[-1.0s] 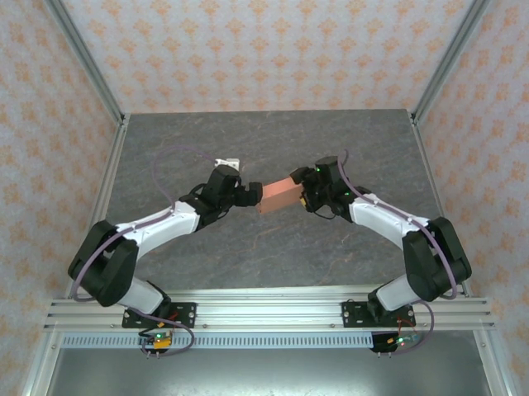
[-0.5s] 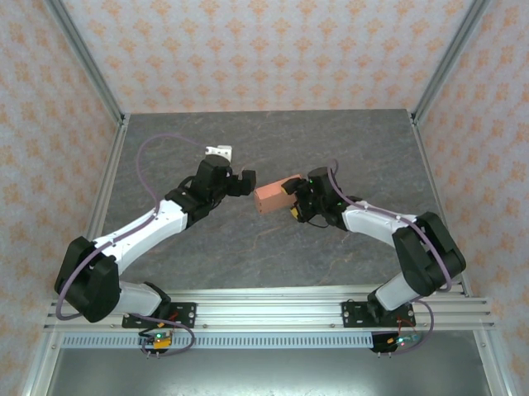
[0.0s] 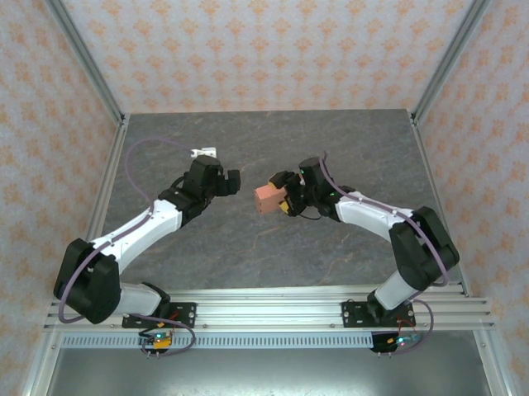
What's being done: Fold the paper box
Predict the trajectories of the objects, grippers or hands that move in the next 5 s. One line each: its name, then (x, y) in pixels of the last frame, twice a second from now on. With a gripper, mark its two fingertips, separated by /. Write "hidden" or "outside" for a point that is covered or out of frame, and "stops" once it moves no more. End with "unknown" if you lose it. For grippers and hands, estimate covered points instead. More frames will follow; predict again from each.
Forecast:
pink paper box: (279, 194) (277, 193) (274, 192) (272, 191) (270, 190) (269, 189) (267, 190) (268, 194) (285, 208) (293, 211) (284, 203)
robot's left gripper: (203, 175)/(233, 174) (198, 182)/(227, 179) (196, 185)/(225, 181) (195, 186)/(224, 182) (195, 187)/(225, 183) (195, 188)/(225, 184) (197, 188)/(226, 184) (195, 190)/(224, 186) (194, 189)/(223, 185) (194, 188)/(223, 185) (190, 187)/(219, 184)
robot's right gripper: (271, 184)/(280, 202) (269, 191)/(279, 208) (261, 198)/(274, 213) (261, 194)/(275, 210) (252, 202)/(266, 218) (255, 189)/(270, 206) (265, 171)/(279, 189) (267, 184)/(275, 198) (292, 193)/(303, 214) (303, 210)/(316, 231) (264, 197)/(275, 217)

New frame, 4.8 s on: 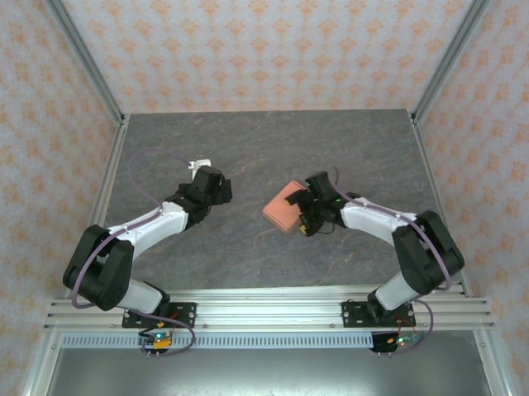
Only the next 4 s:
pink paper box: (287, 207) (279, 198) (272, 191) stops
robot's left gripper: (193, 188)/(222, 185) (183, 186)/(213, 181) (170, 182)/(201, 176) (145, 168)/(181, 168) (146, 198)/(177, 194) (156, 188)/(185, 186) (162, 187)/(191, 185) stops
robot's right gripper: (289, 204)/(301, 225) (257, 188)/(265, 209) (303, 159)/(318, 176) (375, 138)/(409, 154) (374, 190)/(403, 201) (361, 181)/(389, 189) stops

